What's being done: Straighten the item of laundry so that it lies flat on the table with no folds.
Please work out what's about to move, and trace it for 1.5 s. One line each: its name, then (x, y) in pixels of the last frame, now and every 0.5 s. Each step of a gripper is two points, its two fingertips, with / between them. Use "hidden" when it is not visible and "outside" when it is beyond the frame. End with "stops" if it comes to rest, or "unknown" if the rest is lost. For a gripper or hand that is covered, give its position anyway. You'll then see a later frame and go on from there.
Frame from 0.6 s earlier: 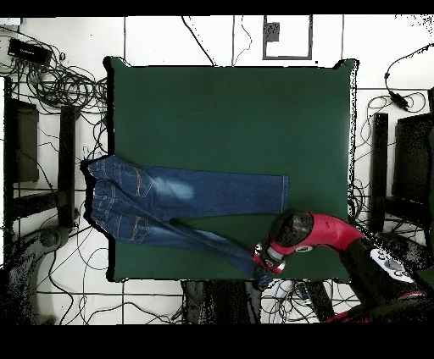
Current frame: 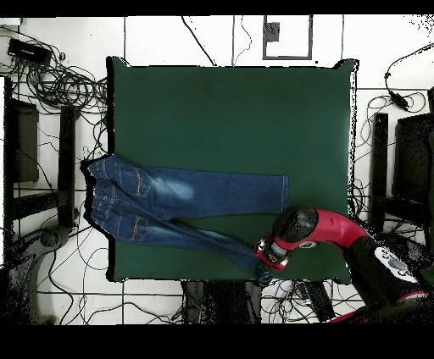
robot gripper: (259, 263)/(264, 266) (260, 261)/(265, 264) (265, 253)/(270, 256) (275, 243)/(279, 247)

